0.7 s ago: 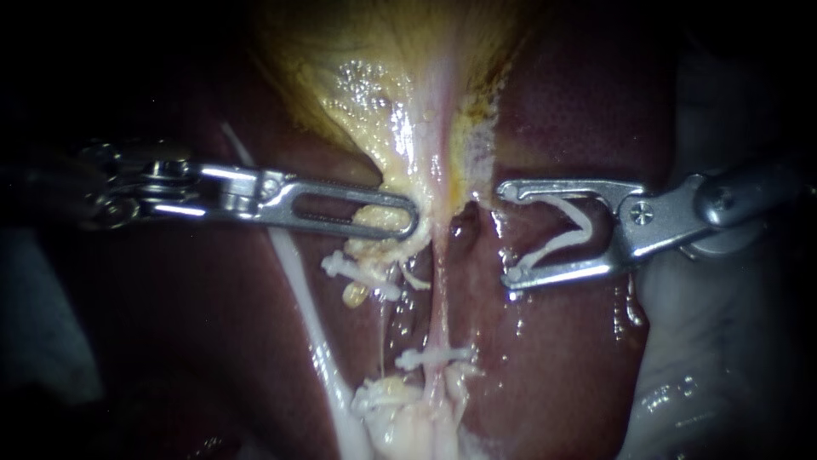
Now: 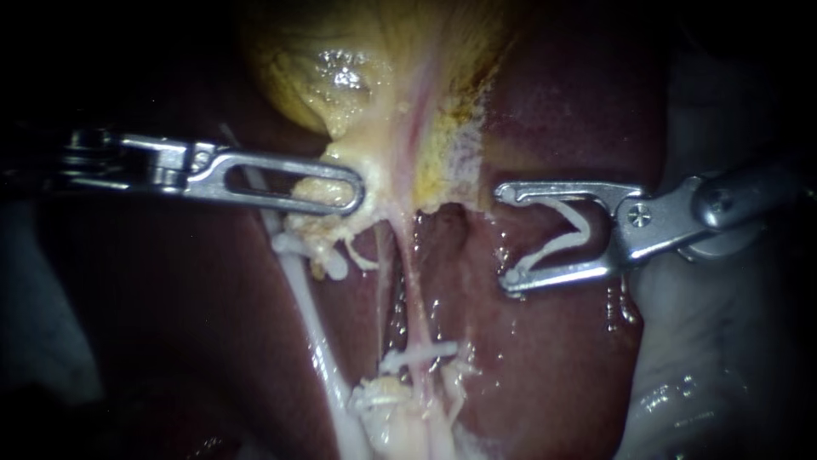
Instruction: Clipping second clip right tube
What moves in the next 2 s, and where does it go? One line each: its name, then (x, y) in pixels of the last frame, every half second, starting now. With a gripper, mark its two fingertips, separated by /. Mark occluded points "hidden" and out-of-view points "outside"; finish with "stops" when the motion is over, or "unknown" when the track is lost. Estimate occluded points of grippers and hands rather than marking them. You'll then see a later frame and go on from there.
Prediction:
white surgical clip: (548, 239) (485, 290) (434, 336) (413, 352) (406, 339)
right gripper: (498, 193)/(503, 284) (446, 257)/(437, 335) (405, 302)/(394, 374) (376, 330)/(375, 383) (368, 335)/(366, 346)

